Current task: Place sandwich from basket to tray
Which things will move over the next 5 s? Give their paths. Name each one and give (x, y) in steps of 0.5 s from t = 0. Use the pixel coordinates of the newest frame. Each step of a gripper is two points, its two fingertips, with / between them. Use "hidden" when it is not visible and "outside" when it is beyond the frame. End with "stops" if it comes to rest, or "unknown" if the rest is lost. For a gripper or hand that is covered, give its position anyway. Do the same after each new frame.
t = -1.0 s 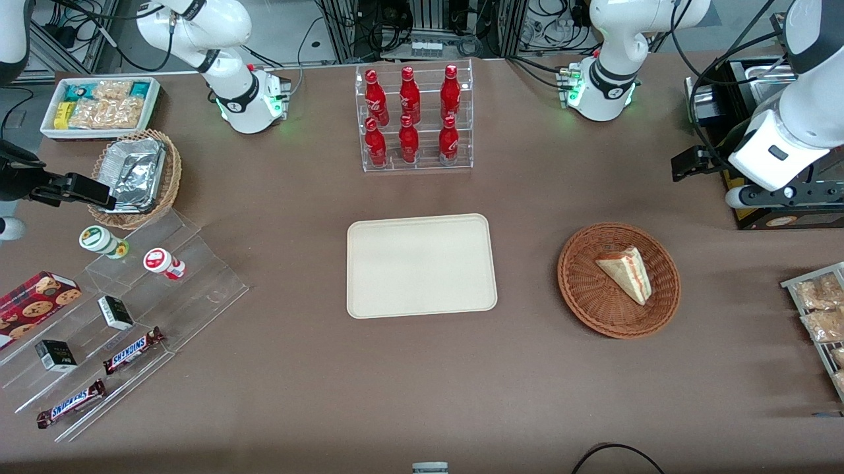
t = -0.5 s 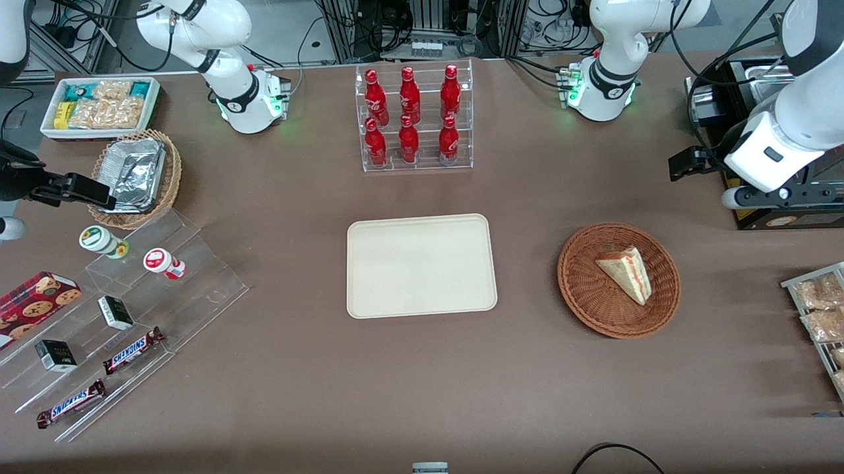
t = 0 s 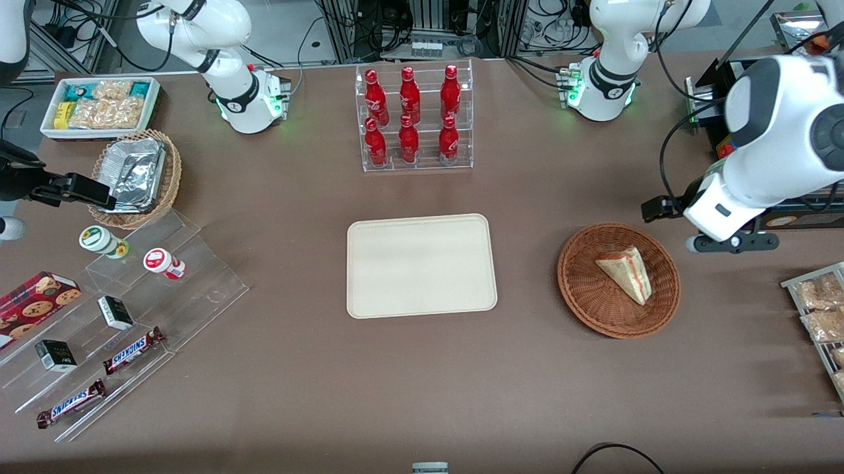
wedge sandwich: (628, 273) (628, 273) (628, 273) (628, 273) (628, 273) (628, 273) (628, 273) (622, 268) (593, 262) (532, 261) (463, 261)
gripper: (647, 219)/(692, 217) (626, 246)/(667, 244) (620, 252)/(658, 250) (621, 263)/(653, 246) (621, 267)/(647, 245) (615, 273)/(639, 250) (619, 273)/(636, 257) (621, 263)/(627, 257) (597, 252)/(603, 249) (522, 241)/(528, 240) (464, 245)/(470, 244)

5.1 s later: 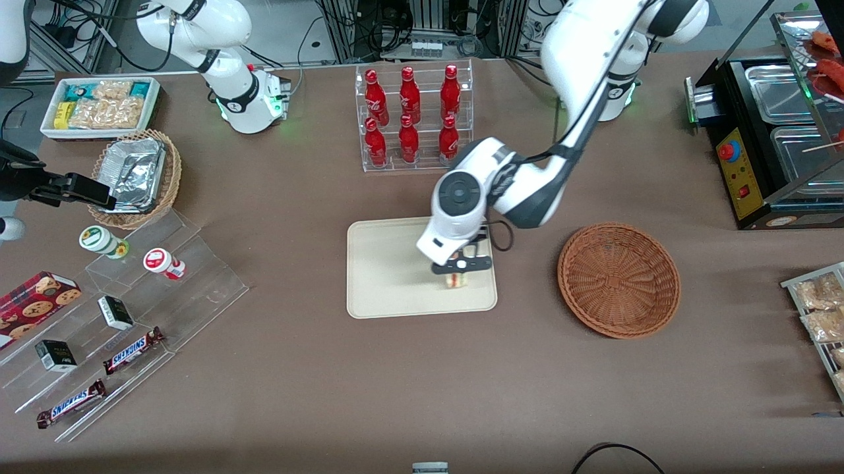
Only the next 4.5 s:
wedge sandwich: (452, 261) (421, 259) stops
gripper: (454, 245)/(460, 244) (415, 244)/(420, 243) (414, 246)/(420, 245) (409, 249)/(424, 246) (396, 248)/(431, 240) (399, 230)/(438, 224) (459, 242)/(502, 233) (536, 251)/(582, 248) (611, 220)/(659, 220) (669, 179)/(722, 179)

